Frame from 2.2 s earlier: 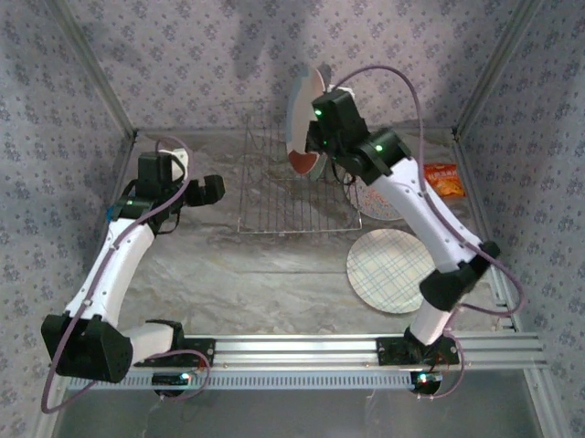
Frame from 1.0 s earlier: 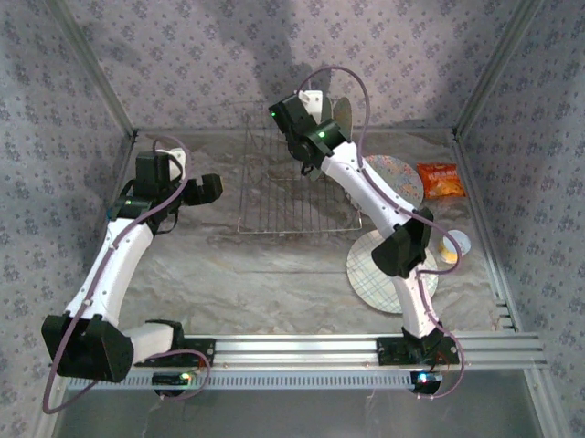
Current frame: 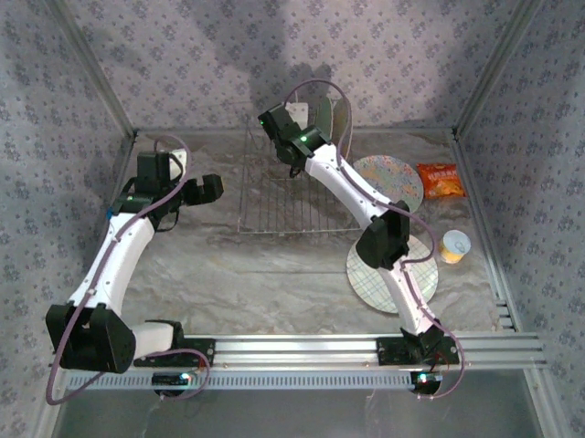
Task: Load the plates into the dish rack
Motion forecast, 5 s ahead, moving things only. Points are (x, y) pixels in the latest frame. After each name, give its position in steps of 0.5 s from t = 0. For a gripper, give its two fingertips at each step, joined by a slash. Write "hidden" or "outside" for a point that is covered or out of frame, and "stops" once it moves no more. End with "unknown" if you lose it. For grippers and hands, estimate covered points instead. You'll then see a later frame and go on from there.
robot's left gripper: (188, 190)/(218, 184) (188, 191)/(218, 185) (189, 191)/(218, 185) (190, 191)/(219, 186) (190, 192)/(220, 186) (192, 193)/(221, 187) (192, 194)/(221, 187) (195, 194)/(224, 189) (226, 196)/(257, 199) (291, 236)/(323, 243) (320, 256)/(353, 257)
robot's right gripper: (300, 139)/(301, 139) (302, 144)/(302, 144) (302, 135)/(303, 135) (306, 132)/(307, 132) (303, 141)/(304, 141) (300, 142)/(305, 142) (292, 122)/(315, 124) (316, 114)/(357, 119) (396, 162)/(434, 177) (393, 235)/(423, 256) (397, 255)/(420, 280)

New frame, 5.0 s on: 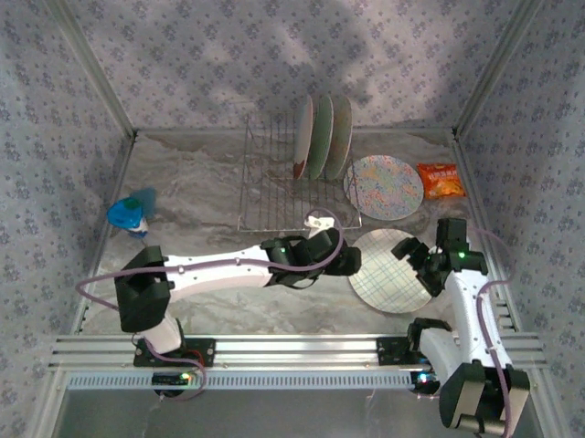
white plaid plate: (392, 271) (392, 271) (392, 271) (392, 271) (393, 270) (394, 269) (396, 267) (400, 264) (403, 262) (402, 256) (393, 240)
robot's left gripper: (320, 257)/(353, 257) (333, 276)/(366, 276) (342, 278)/(374, 277) (343, 277)/(374, 274) (341, 277)/(371, 272) (350, 274)/(373, 270) (354, 271)/(362, 269) (361, 264)/(362, 264) (366, 260)/(366, 260) (366, 251)/(367, 251) (361, 237)/(361, 237)
robot's right gripper: (397, 255)/(420, 280) (398, 255)/(419, 280) (397, 257)/(419, 282) (396, 261)/(417, 285) (396, 261)/(417, 286) (396, 261)/(417, 286) (399, 260)/(420, 284) (400, 259)/(421, 284) (402, 252)/(423, 277) (418, 225)/(441, 252) (420, 223)/(443, 250)

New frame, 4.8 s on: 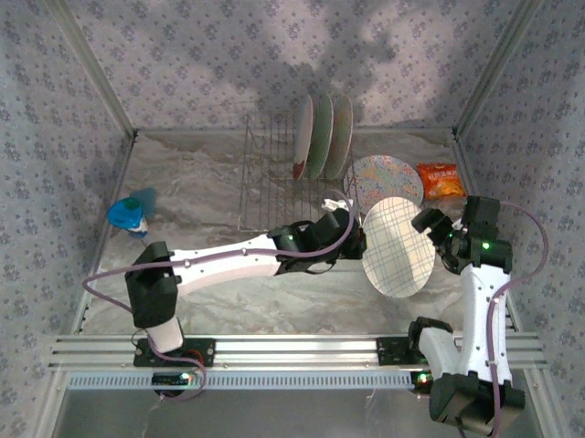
white plaid plate: (399, 247) (384, 228) (344, 199) (302, 173) (290, 170) (302, 179) (312, 178) (314, 174) (315, 173) stops
robot's left gripper: (363, 241)/(363, 241) (352, 227)/(352, 227) (305, 196)/(305, 196) (256, 179)/(256, 179) (244, 176)/(244, 176) (256, 179)/(256, 179) (263, 176)/(263, 176) (264, 172)/(264, 172) (265, 172)/(265, 172) (265, 173)/(265, 173) (262, 177)/(267, 172)
robot's right gripper: (419, 223)/(443, 250) (425, 212)/(451, 238) (426, 198)/(451, 223) (411, 179)/(432, 200) (401, 174)/(420, 190) (388, 168)/(402, 180) (362, 170)/(375, 180) (352, 166)/(361, 173) (354, 166)/(357, 170) stops

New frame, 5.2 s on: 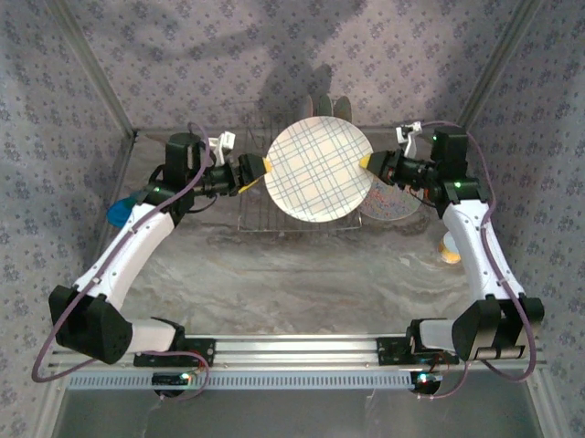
white plaid plate: (319, 169) (322, 151) (302, 133) (288, 120) (286, 121) (287, 123) (285, 127) (285, 133) stops
robot's left gripper: (257, 178)/(270, 168) (225, 157)/(251, 149) (193, 178)/(226, 175) (163, 174)/(197, 165) (162, 176)/(195, 166) (164, 177)/(196, 167) (162, 178)/(193, 166) (164, 180)/(194, 167) (165, 180)/(195, 168) (165, 180)/(195, 167) (171, 172)/(202, 162)
robot's right gripper: (361, 163)/(361, 163) (362, 147)/(362, 147) (332, 122)/(332, 122) (298, 112)/(299, 112) (298, 113)/(299, 113) (298, 118)/(298, 118) (294, 120)/(295, 120) (292, 128)/(292, 128) (281, 134)/(286, 135) (263, 131)/(290, 130) (325, 135)/(367, 140)

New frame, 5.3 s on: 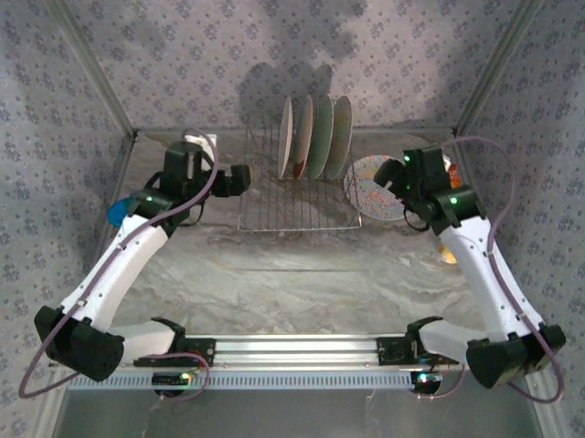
multicolored speckled plate: (383, 187) (383, 187) (383, 187) (383, 187) (383, 187) (383, 187) (382, 186) (382, 181) (381, 170) (387, 174) (396, 183)
robot's left gripper: (209, 170)/(243, 170) (247, 182)/(279, 186) (250, 185)/(283, 188) (251, 187)/(284, 189) (252, 187)/(284, 190) (254, 189)/(286, 192) (256, 188)/(288, 190) (257, 186)/(289, 188) (256, 186)/(288, 188) (263, 191)/(295, 188) (330, 211)/(360, 195)
robot's right gripper: (386, 174)/(415, 195) (405, 200)/(420, 227) (398, 198)/(409, 219) (396, 202)/(405, 220) (396, 207)/(403, 221) (397, 208)/(402, 220) (398, 210)/(401, 216) (401, 208)/(401, 209) (397, 187)/(397, 187) (399, 187)/(399, 187) (416, 190)/(416, 190)

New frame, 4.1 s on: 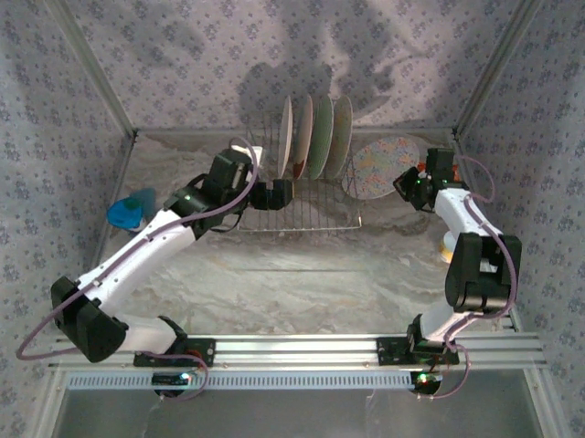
multicolored speckled plate: (380, 168) (389, 176) (397, 185) (402, 194) (403, 198) (405, 201) (408, 202) (409, 201) (412, 195) (420, 184) (426, 162)
robot's left gripper: (255, 186)/(287, 188) (279, 197)/(311, 194) (335, 214)/(363, 195) (370, 223)/(388, 193) (382, 238)/(395, 205) (386, 238)/(394, 211) (387, 237)/(394, 217) (390, 233)/(394, 223) (391, 216)/(392, 214) (400, 202)/(400, 201) (400, 180)/(400, 180)
robot's right gripper: (396, 187)/(397, 187) (401, 185)/(401, 185) (421, 190)/(421, 190) (421, 200)/(421, 201) (422, 204)/(422, 205) (422, 207)/(422, 207) (424, 209)/(424, 209) (424, 209)/(424, 209) (426, 211)/(426, 212) (424, 202)/(429, 217) (426, 196)/(436, 225)

